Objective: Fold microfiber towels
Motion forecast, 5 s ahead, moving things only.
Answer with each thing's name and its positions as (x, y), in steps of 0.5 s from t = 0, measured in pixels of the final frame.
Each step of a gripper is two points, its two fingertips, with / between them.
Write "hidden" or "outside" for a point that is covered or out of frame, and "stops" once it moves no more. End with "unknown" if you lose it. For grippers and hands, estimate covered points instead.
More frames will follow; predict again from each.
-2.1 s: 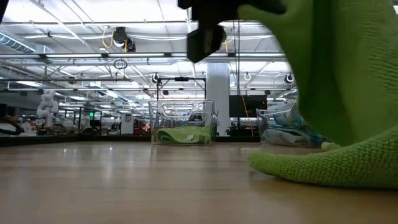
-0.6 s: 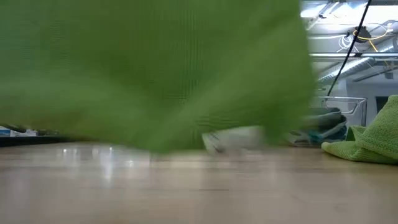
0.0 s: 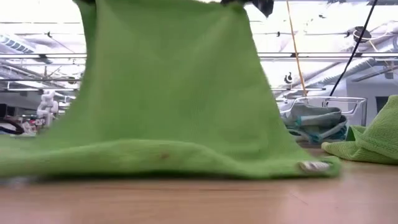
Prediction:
green microfiber towel: (174, 100) (164, 113) (167, 117) (170, 120) (170, 124) (167, 131) (162, 140) (157, 148) (155, 152) stops
robot's left gripper: (91, 2)/(91, 2) (101, 64)/(101, 64) (100, 69)/(100, 69) (86, 94)/(86, 94) (87, 89)/(86, 88) (74, 88)/(68, 79) (50, 90)/(48, 69) (133, 89)/(133, 81) (91, 122)/(92, 116) (106, 118)/(109, 114) (86, 145)/(93, 135)
robot's right gripper: (223, 2)/(223, 2) (225, 68)/(225, 68) (248, 87)/(248, 87) (263, 94)/(263, 94) (275, 92)/(275, 93) (283, 74)/(287, 102) (270, 64)/(278, 95) (238, 65)/(238, 82) (232, 103)/(232, 107) (231, 114)/(231, 116) (234, 67)/(234, 70)

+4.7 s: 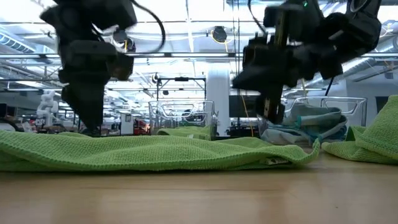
green microfiber towel: (152, 154) (152, 154) (151, 154) (149, 154) (147, 154) (146, 154) (146, 154) (146, 155) (146, 155) (152, 140) (175, 96)
robot's left gripper: (95, 129)/(99, 122) (77, 150)/(82, 139) (64, 149)/(65, 132) (46, 157)/(44, 155) (49, 158)/(49, 158) (55, 153)/(51, 149) (67, 135)/(50, 121) (56, 157)/(45, 153) (53, 155)/(52, 155) (69, 122)/(69, 122) (123, 53)/(123, 53)
robot's right gripper: (230, 87)/(230, 90) (234, 66)/(234, 69) (227, 65)/(227, 67) (216, 72)/(217, 75) (234, 98)/(231, 112) (235, 118)/(230, 131) (235, 115)/(229, 128) (228, 134)/(224, 146) (229, 148)/(228, 151) (227, 111)/(227, 111) (227, 59)/(227, 59)

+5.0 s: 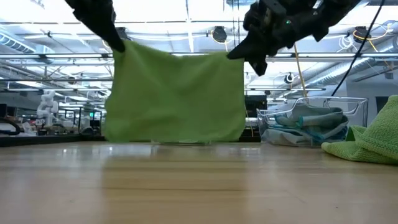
green microfiber towel: (175, 96) (176, 108) (168, 122) (183, 151) (187, 167) (189, 167) (203, 166) (184, 161) (177, 160) (175, 159) (168, 164)
robot's left gripper: (123, 53)/(123, 53) (66, 77)/(66, 77) outside outside outside outside (43, 189)/(39, 190) (91, 166)/(89, 166) (88, 110)/(91, 107) (170, 93)/(171, 89) (154, 178)/(154, 178)
robot's right gripper: (227, 59)/(227, 59) (272, 80)/(272, 80) (316, 98)/(316, 98) (333, 97)/(323, 112) (297, 51)/(290, 83) (228, 126)/(229, 126) (252, 168)/(252, 168) (243, 142)/(244, 144) (206, 82)/(224, 105) (239, 104)/(252, 119) (245, 101)/(255, 111)

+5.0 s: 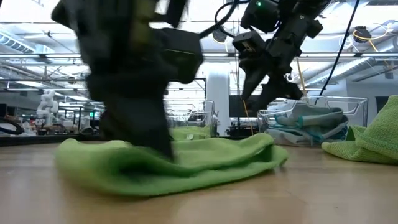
green microfiber towel: (168, 164) (84, 171) (84, 171) (84, 171) (84, 171) (84, 171) (84, 171) (104, 163) (132, 140) (140, 124) (140, 129)
robot's left gripper: (154, 178)/(154, 178) outside (51, 58)/(51, 56) (40, 91)/(47, 83) (40, 129)/(67, 112) (58, 152)/(84, 132) (67, 161)/(88, 145) (88, 146)/(88, 146) (119, 86)/(119, 85) (83, 66)/(83, 65) (66, 94)/(66, 94)
robot's right gripper: (245, 101)/(255, 111) (226, 93)/(239, 105) (181, 98)/(205, 124) (174, 127)/(199, 147) (161, 131)/(183, 153) (164, 139)/(179, 154) (167, 146)/(175, 153) (176, 144)/(176, 145) (182, 96)/(183, 96) (195, 74)/(195, 75) (220, 97)/(220, 97)

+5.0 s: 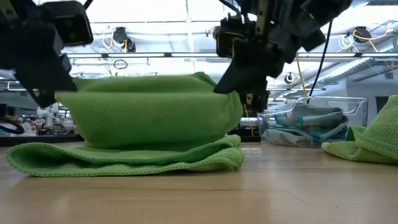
green microfiber towel: (140, 129) (129, 139) (121, 142) (121, 144) (121, 151) (121, 152) (121, 152) (121, 153) (130, 147) (159, 131) (162, 114)
robot's left gripper: (66, 94)/(66, 94) (62, 102)/(60, 98) (62, 79)/(44, 24) (84, 113)/(81, 98) outside (110, 78)/(112, 67) (116, 131)/(112, 111) (97, 162)/(88, 143) (76, 158)/(75, 158) (132, 104)/(131, 103) (142, 75)/(142, 75)
robot's right gripper: (220, 97)/(220, 97) (227, 95)/(227, 102) (225, 81)/(227, 108) (206, 60)/(209, 84) (198, 40)/(200, 61) (212, 60)/(216, 77) (262, 38)/(262, 57) (253, 39)/(255, 56) (224, 38)/(228, 54) (191, 60)/(200, 87) (171, 42)/(172, 71)

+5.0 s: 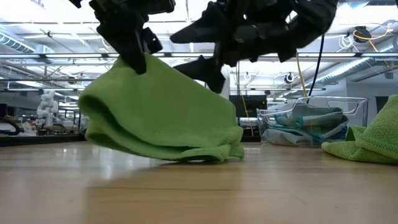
green microfiber towel: (162, 114) (162, 111) (169, 91) (184, 74) (205, 60) (214, 46) (214, 47) (206, 51) (192, 57) (178, 62) (178, 76)
robot's left gripper: (142, 75)/(142, 75) (145, 71)/(145, 71) (151, 57)/(150, 56) (140, 47)/(142, 34) (172, 32)/(179, 2) (190, 29)/outside (207, 31)/(205, 5) (200, 29)/(199, 20) (160, 15)/(160, 15) (170, 37)/(170, 37) (181, 69)/(181, 69)
robot's right gripper: (171, 42)/(172, 71) (168, 59)/(166, 84) (168, 62)/(168, 64) (179, 47)/(179, 48) (198, 30)/(198, 30) (210, 15)/(209, 15) (209, 14)/(209, 15) (209, 16)/(209, 17) (220, 3)/(219, 25) (243, 11)/(245, 31) (259, 26)/(259, 30)

